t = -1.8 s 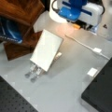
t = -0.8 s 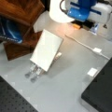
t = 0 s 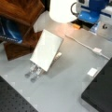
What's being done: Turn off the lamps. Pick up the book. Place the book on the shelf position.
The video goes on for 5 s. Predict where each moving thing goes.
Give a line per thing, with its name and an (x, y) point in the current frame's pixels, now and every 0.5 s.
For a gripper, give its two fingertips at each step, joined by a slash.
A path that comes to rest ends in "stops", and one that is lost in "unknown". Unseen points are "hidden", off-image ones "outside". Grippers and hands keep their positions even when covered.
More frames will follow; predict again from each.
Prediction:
gripper: (88, 22)/(103, 27) (92, 24)/(107, 30) (95, 25)/(110, 31) (99, 26)/outside (101, 27)/outside (103, 27)/outside (106, 28)/outside (110, 30)/(110, 30) (110, 31)/(110, 31) (110, 34)/(110, 34) (110, 39)/(110, 39)

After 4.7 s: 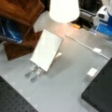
gripper: (110, 36)/(110, 36) (110, 40)/(110, 40) (109, 43)/(109, 43) (109, 48)/(109, 48) (108, 50)/(108, 50) (105, 51)/(105, 51) (104, 52)/(104, 52) (104, 54)/(104, 54) (103, 54)/(103, 54) (103, 53)/(103, 53) (105, 49)/(105, 49)

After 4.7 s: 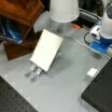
gripper: (104, 52)/(104, 52) (105, 49)/(105, 49) (105, 46)/(105, 46) (107, 39)/(107, 39) (108, 36)/(108, 36) (107, 35)/(107, 35) (104, 33)/(110, 36) (102, 30)/outside (99, 31)/outside (93, 34)/(109, 41) (86, 38)/(103, 46)

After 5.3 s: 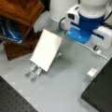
gripper: (78, 41)/(94, 49) (60, 42)/(75, 52) (52, 42)/(67, 53) (51, 40)/(65, 52) (51, 37)/(63, 48) (56, 37)/(66, 48) (56, 40)/(65, 49) (54, 43)/(62, 50) (53, 41)/(61, 49) (53, 43)/(61, 50) (54, 44)/(60, 49)

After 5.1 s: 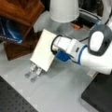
gripper: (55, 44)/(60, 49) (57, 47)/(58, 47) (58, 47)/(58, 47) (57, 46)/(61, 49) (56, 45)/(63, 51) (55, 46)/(63, 52) (54, 45)/(62, 52) (54, 44)/(62, 50) (55, 42)/(62, 48) stops

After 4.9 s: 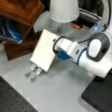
cream-colored book: (46, 50) (46, 50) (46, 50) (46, 50) (46, 50) (46, 51) (46, 52) (46, 54) (45, 55) (44, 56) (43, 57)
gripper: (55, 42)/(62, 48) (55, 42)/(62, 48) (56, 42)/(62, 48) (59, 45)/(60, 46) (60, 45)/(60, 46) (59, 45)/(60, 45) (59, 43)/(61, 45) (57, 41)/(62, 46) (56, 40)/(63, 46) (57, 42)/(61, 45) (56, 44)/(57, 44)

